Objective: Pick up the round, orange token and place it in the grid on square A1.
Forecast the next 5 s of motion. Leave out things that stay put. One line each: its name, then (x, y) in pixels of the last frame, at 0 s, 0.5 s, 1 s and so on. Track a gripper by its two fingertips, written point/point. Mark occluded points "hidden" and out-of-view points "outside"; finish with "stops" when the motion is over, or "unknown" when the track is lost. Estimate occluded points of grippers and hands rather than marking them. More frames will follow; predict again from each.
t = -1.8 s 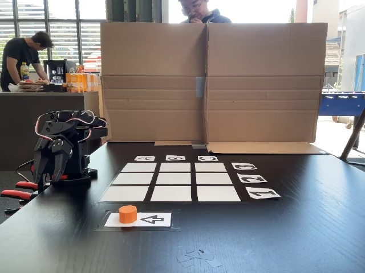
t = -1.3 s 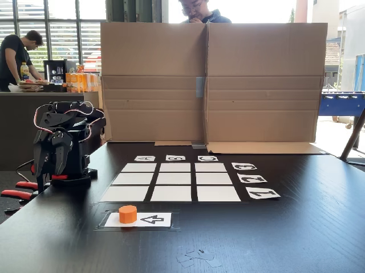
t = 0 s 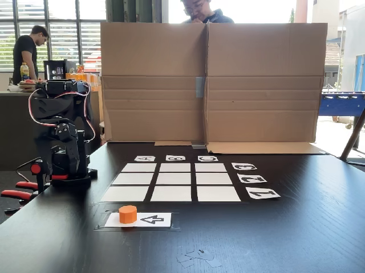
orange token: (128, 214) (128, 214) (128, 214) (128, 214) (128, 214) (128, 214) (128, 214) (127, 214) (126, 214) (125, 214) (123, 195)
black robot gripper: (45, 174)/(73, 175) (64, 172)/(93, 169) (87, 180)/(121, 172) (97, 195)/(132, 187) (106, 208)/(141, 201) (109, 214)/(142, 206) (111, 219)/(143, 212) (112, 221)/(142, 215) (114, 222)/(141, 217) (115, 222)/(136, 218) (114, 203)/(135, 199)

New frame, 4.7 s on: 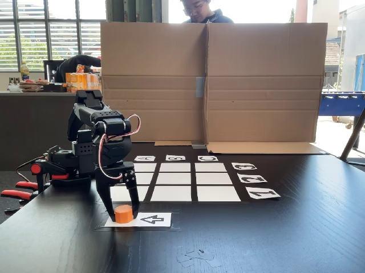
orange token: (124, 214) (123, 183) (125, 147) (128, 138) (123, 150) (120, 164) (122, 172) (124, 180) (123, 185) (122, 188) (122, 189)
black robot gripper: (115, 222)/(135, 218) (113, 191)/(135, 187) (116, 154)/(137, 150) (120, 145)/(138, 140) (116, 156)/(132, 152) (113, 170)/(129, 167) (114, 178)/(131, 175) (116, 186)/(132, 182) (115, 191)/(131, 187) (115, 194)/(131, 190) (114, 194)/(135, 189)

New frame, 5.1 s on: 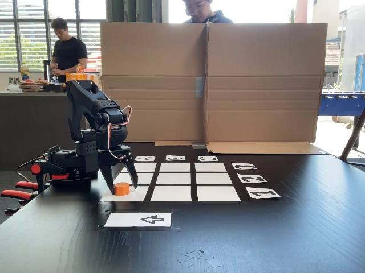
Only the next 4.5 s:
black robot gripper: (114, 195)/(136, 188) (112, 195)/(140, 186) (98, 161)/(130, 152) (84, 128)/(120, 118) (61, 106)/(96, 96) (48, 127)/(72, 122) (42, 145)/(56, 143) (41, 150)/(47, 150) stops

